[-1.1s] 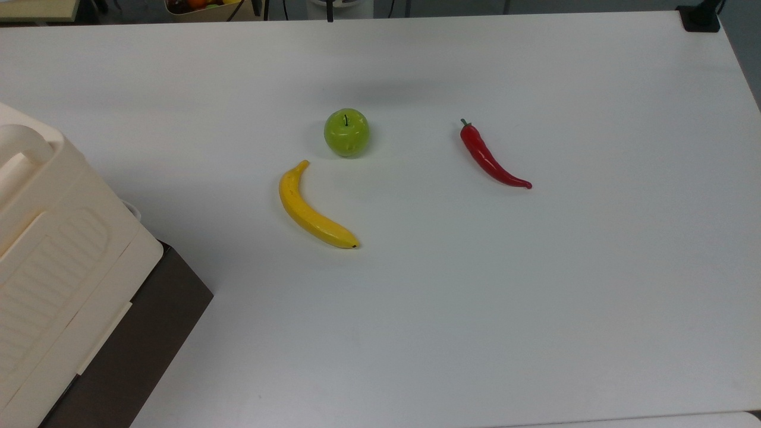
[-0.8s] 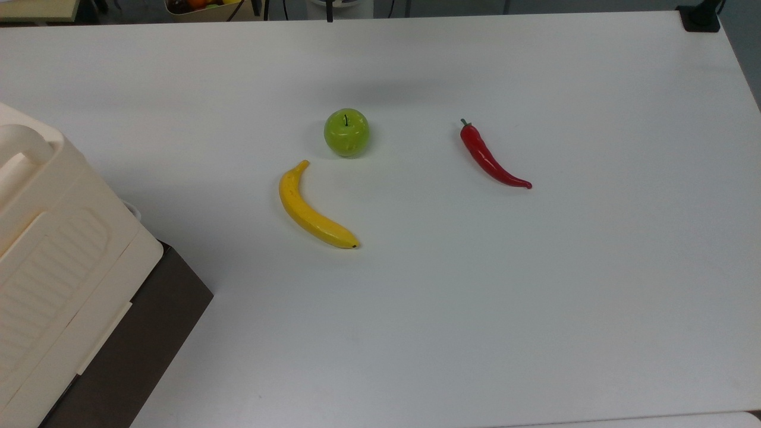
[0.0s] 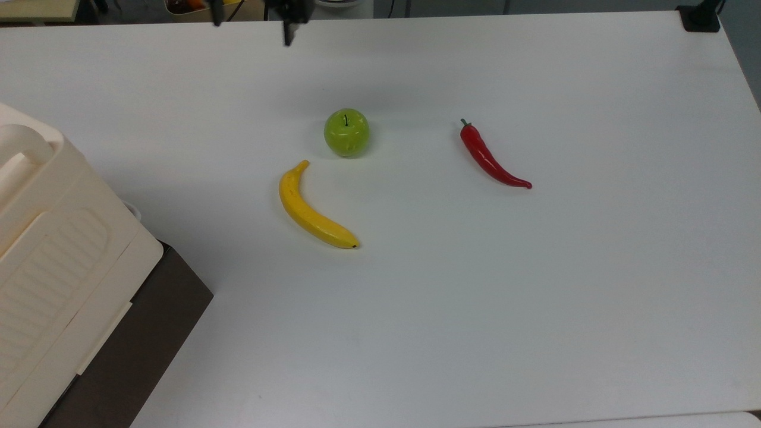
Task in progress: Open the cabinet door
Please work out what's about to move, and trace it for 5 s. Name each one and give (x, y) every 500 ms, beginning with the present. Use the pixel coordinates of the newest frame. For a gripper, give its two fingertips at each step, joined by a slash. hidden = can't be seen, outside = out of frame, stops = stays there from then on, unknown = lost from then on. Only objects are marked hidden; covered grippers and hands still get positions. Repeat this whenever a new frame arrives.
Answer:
gripper: (225, 25)/(290, 43) (135, 53)/(197, 81) (76, 110)/(138, 140) (61, 150)/(126, 179) (70, 167)/(117, 187) (79, 176)/(100, 185) (94, 172)/(105, 177) (106, 138)/(131, 149) (64, 75)/(136, 108) (37, 73)/(116, 105) (43, 110)/(120, 141)

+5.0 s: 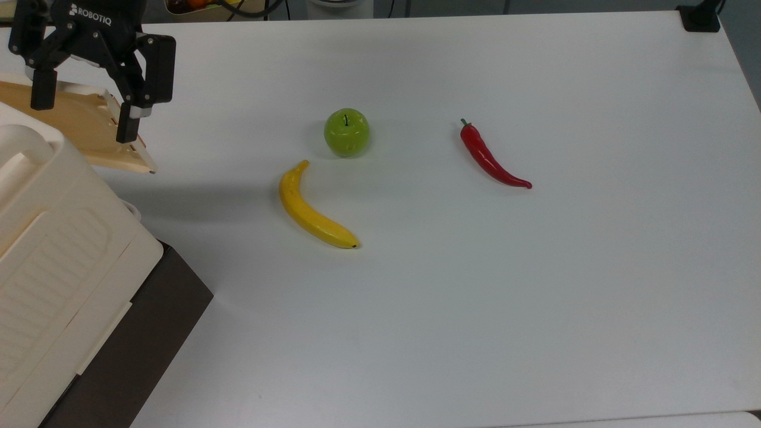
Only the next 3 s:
cream cabinet door: (64, 122) (62, 91) (53, 54) (31, 30) (0, 21) stops
gripper: (43, 110)/(120, 141) (46, 68)/(121, 101) (44, 25)/(123, 56) outside/(104, 19) outside (169, 24)/(242, 28) (270, 48)/(337, 52)

